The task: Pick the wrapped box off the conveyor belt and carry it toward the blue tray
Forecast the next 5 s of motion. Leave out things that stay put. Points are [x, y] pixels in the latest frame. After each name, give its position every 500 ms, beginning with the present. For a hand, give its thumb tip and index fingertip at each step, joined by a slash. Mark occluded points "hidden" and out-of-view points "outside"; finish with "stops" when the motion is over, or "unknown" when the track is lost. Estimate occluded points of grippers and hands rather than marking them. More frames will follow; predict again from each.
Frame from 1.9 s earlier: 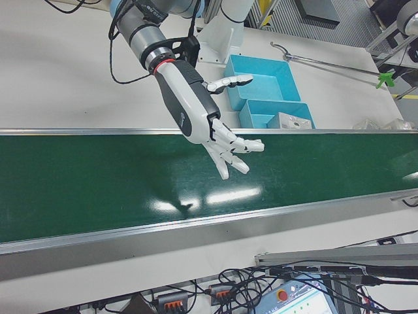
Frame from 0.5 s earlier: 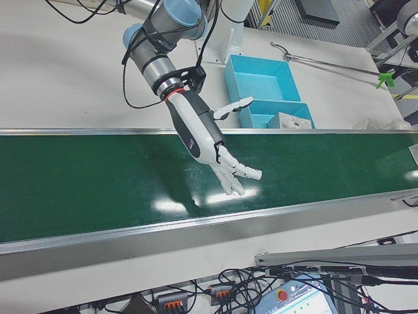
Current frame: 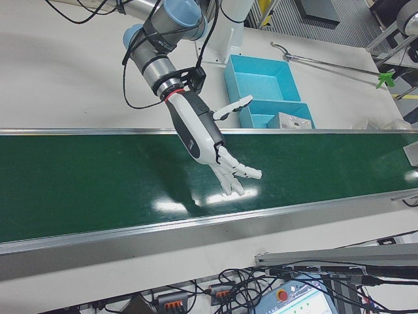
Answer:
plastic-wrapped white box: [417, 152] [417, 151] [415, 150] [413, 150] [407, 149] [402, 149] [396, 149] [390, 150] [384, 150] [377, 150] [370, 150]

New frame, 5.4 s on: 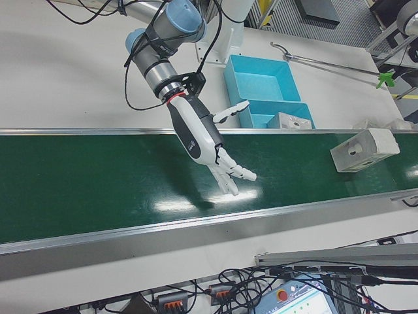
plastic-wrapped white box: [365, 150] [356, 151] [348, 151] [339, 151] [330, 151] [320, 151] [310, 152] [300, 152] [290, 152] [283, 151] [277, 151]
white five-fingered robot hand: [248, 103]/[255, 178] [248, 104]/[254, 179] [247, 105]/[253, 180] [247, 106]/[253, 181] [246, 107]/[252, 182] [246, 107]/[251, 182] [247, 107]/[251, 182] [247, 108]/[253, 182] [248, 109]/[255, 183] [250, 116]/[263, 180] [253, 125]/[271, 178]

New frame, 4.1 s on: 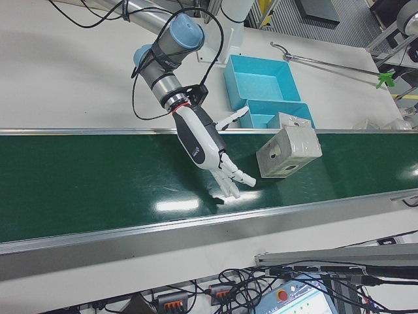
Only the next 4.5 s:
plastic-wrapped white box: [289, 152] [282, 151] [276, 151] [272, 149] [279, 140] [294, 104] [300, 85] [281, 104] [276, 110] [276, 110]
white five-fingered robot hand: [248, 109]/[255, 183] [251, 117]/[263, 180] [253, 126]/[272, 177] [257, 132]/[280, 173] [264, 125]/[282, 162] [285, 86]/[294, 127] [298, 61]/[303, 106] [291, 69]/[303, 113] [288, 69]/[307, 106] [287, 67]/[310, 99]

